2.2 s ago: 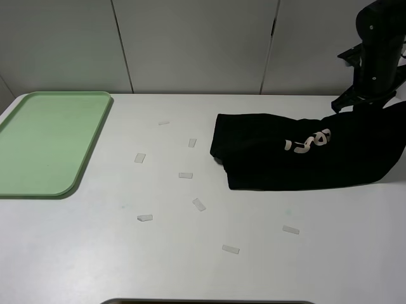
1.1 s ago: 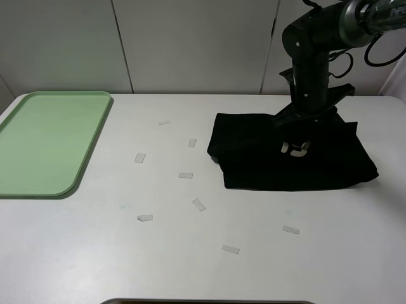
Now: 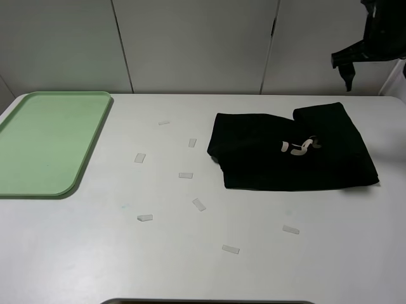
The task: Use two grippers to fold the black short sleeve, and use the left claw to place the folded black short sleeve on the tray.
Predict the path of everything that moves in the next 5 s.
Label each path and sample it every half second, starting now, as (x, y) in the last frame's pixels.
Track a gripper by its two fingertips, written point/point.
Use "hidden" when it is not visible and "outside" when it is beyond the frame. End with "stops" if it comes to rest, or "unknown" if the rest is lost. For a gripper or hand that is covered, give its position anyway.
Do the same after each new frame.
right gripper: (349, 91)/(405, 79) (340, 109)/(384, 108) (332, 126)/(363, 138) (327, 129)/(359, 144) (326, 114)/(375, 120) (354, 102)/(405, 108) outside outside outside outside outside

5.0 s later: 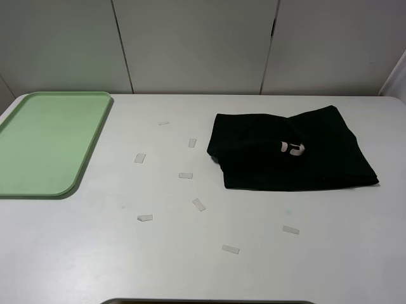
black short-sleeve shirt: (292, 151) (292, 151) (292, 151) (292, 151) (292, 151) (292, 151) (292, 151) (292, 151) (292, 151) (295, 151) (300, 151)
left gripper: outside outside outside outside outside outside (131, 131)/(178, 136) (175, 141)/(218, 145) (205, 154)/(245, 157) (224, 154)/(261, 158) (246, 154)/(262, 156)

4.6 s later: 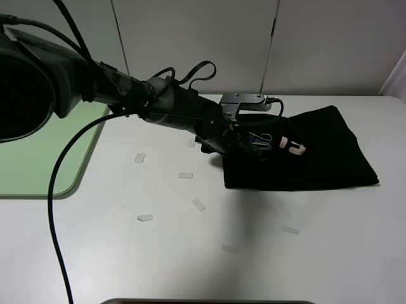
black short-sleeve shirt: (296, 151) (300, 151) (290, 154) (274, 157) (241, 159) (216, 157) (210, 159) (205, 161) (210, 163) (225, 165) (233, 165)
left gripper: (228, 154)/(264, 158) (249, 154)/(261, 156) (239, 156)/(247, 158) (222, 154)/(229, 155) (193, 142)/(199, 143) (174, 133)/(180, 134) (177, 131)/(183, 133) (180, 130)/(187, 132) (198, 136)/(204, 138) (226, 147)/(232, 149) (244, 149)/(250, 151)

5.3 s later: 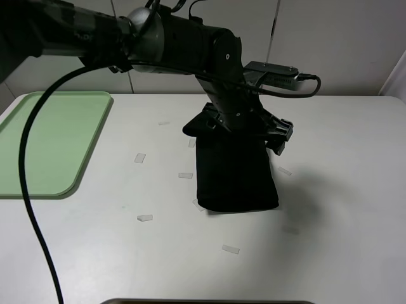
black short-sleeve shirt: (233, 163) (235, 158) (237, 158) (239, 159) (239, 162) stops
left gripper: (251, 146)/(258, 148) (261, 132)/(267, 134) (273, 131)/(279, 133) (282, 134)/(289, 136) (275, 148)/(310, 161) (277, 133)/(332, 152) (245, 126)/(300, 152) (207, 133)/(258, 159) (192, 142)/(234, 163) (200, 148)/(232, 165) (221, 144)/(244, 157)

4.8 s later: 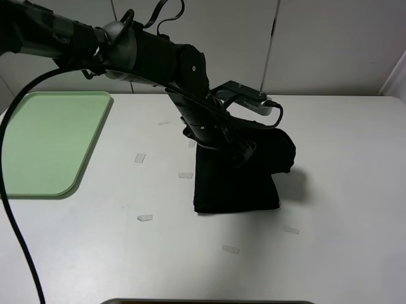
black short-sleeve shirt: (240, 163) (243, 160) (245, 158) (244, 158) (245, 161) (245, 163) (246, 163) (246, 163) (246, 163) (246, 163) (252, 162)
left gripper: (211, 149)/(239, 166) (233, 139)/(249, 148) (254, 132)/(261, 135) (269, 137)/(276, 140) (278, 149)/(286, 152) (274, 154)/(298, 162) (256, 135)/(306, 150) (221, 124)/(271, 133) (201, 135)/(248, 136) (186, 155)/(230, 146) (199, 164)/(241, 154)

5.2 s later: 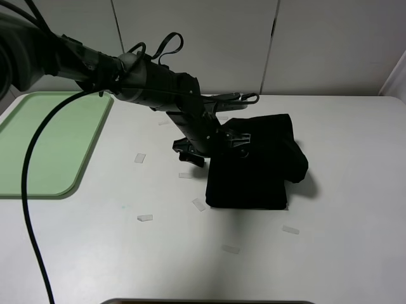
black short-sleeve shirt: (254, 162) (257, 160) (256, 159) (247, 159) (201, 152) (155, 146) (110, 139) (71, 132) (46, 131) (40, 131) (34, 136)
left gripper: (203, 167)/(245, 156) (220, 166)/(238, 161) (227, 165)/(233, 162) (218, 162)/(225, 160) (174, 149)/(180, 147) (130, 135)/(136, 134) (85, 124)/(91, 124) (41, 120)/(47, 120) (10, 121)/(16, 121) (2, 120)/(10, 120) (0, 106)/(27, 103)

